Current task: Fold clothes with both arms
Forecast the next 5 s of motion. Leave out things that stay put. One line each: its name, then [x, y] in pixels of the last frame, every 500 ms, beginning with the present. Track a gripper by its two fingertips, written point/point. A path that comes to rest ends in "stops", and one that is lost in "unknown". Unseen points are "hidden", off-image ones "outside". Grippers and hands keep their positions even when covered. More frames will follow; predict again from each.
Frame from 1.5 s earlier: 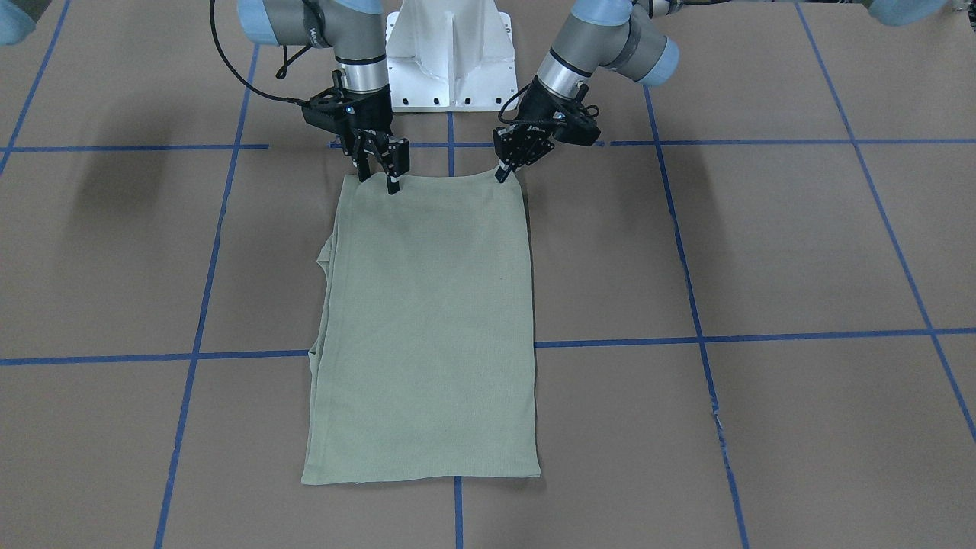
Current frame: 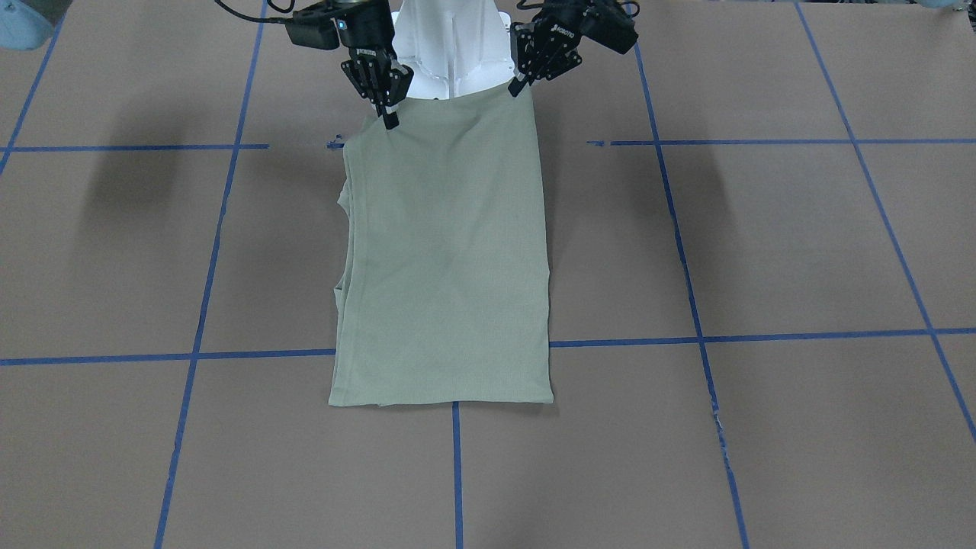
pale green garment: [444, 255] [449, 254] [455, 254] [460, 253] [461, 256] [461, 260] stops
robot's left gripper: [515, 93]/[514, 93] [528, 39]/[526, 39] [511, 128]/[509, 128] [523, 192]/[520, 192] [544, 245]/[542, 245] [548, 277]/[546, 277] [556, 282]/[540, 283] [591, 287]/[538, 281] [614, 295]/[556, 285] [618, 291]/[560, 281] [619, 288]/[561, 278]
robot's right gripper: [392, 125]/[389, 124] [394, 75]/[391, 75] [405, 144]/[401, 143] [406, 211]/[402, 209] [401, 240]/[398, 238] [410, 271]/[406, 270] [407, 288]/[402, 286] [440, 265]/[391, 255] [450, 255]/[398, 247] [436, 300]/[384, 290] [372, 372]/[314, 358]

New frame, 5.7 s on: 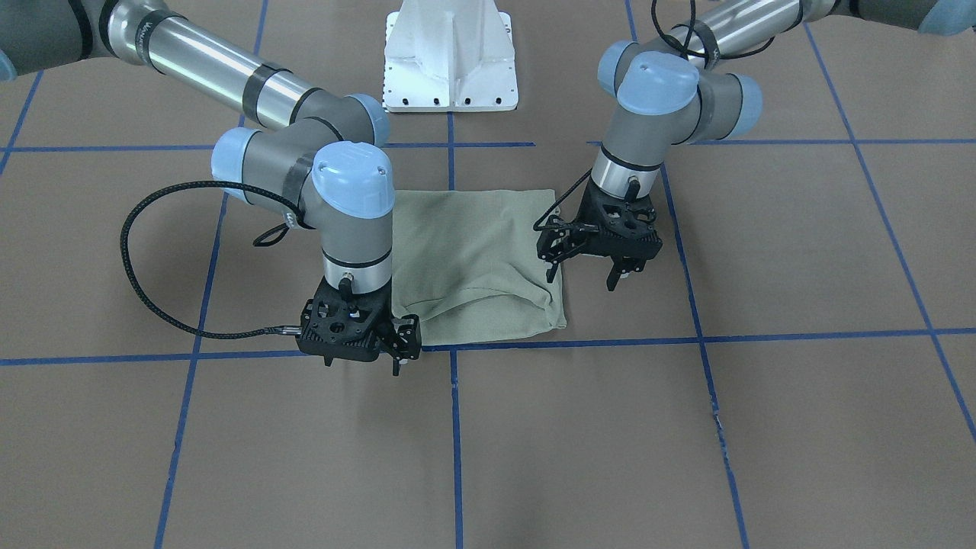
robot's left gripper: [606, 288]/[551, 280] [581, 277]/[528, 270] [581, 285]/[530, 280] [604, 322]/[551, 320] [657, 365]/[600, 366] [713, 350]/[648, 342] [938, 314]/[855, 291] outside outside outside outside
robot's right gripper: [393, 372]/[332, 363] [398, 365]/[337, 357] [397, 364]/[335, 356] [393, 364]/[332, 356] [390, 364]/[329, 356] [347, 352]/[283, 349] [135, 305]/[46, 315] outside outside outside outside

